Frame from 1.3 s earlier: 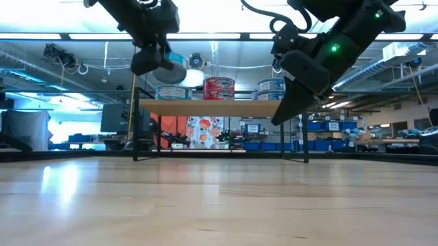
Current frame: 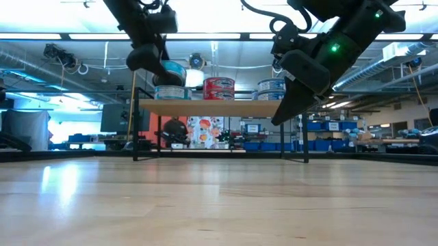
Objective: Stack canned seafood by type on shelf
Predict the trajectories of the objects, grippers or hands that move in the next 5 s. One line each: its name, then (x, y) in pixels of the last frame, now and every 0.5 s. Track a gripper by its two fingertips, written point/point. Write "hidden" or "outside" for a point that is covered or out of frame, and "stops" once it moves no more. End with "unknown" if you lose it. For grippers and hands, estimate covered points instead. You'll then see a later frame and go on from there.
teal seafood can: (170, 74) (171, 79) (172, 81) stops
robot's left gripper: (171, 67)/(169, 79) (166, 77)/(165, 85) (164, 78)/(164, 87) (162, 74)/(163, 82) (168, 69)/(168, 71) (177, 56)/(177, 56) (179, 53)/(179, 53) (178, 54)/(178, 53) (177, 47)/(177, 47) (160, 46)/(160, 46) (144, 60)/(144, 60)
robot's right gripper: (274, 124)/(275, 124) (275, 124)/(275, 124) (275, 124)/(275, 124) (275, 125)/(275, 125) (278, 122)/(278, 122) (276, 105)/(276, 105) (265, 107)/(265, 107) (282, 88)/(282, 88) (314, 79)/(314, 79) (328, 80)/(328, 80) (333, 85)/(333, 85)

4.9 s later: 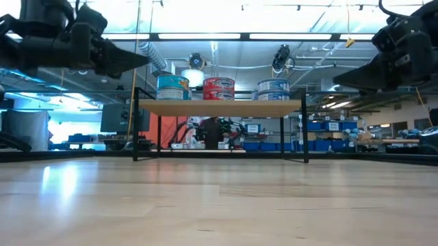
robot's left gripper: (150, 59)/(150, 59) (131, 66)/(131, 66) (121, 71)/(121, 71) stops
robot's right gripper: (333, 81)/(332, 82) (336, 79)/(336, 79) (338, 67)/(338, 67) (332, 80)/(332, 80) stops

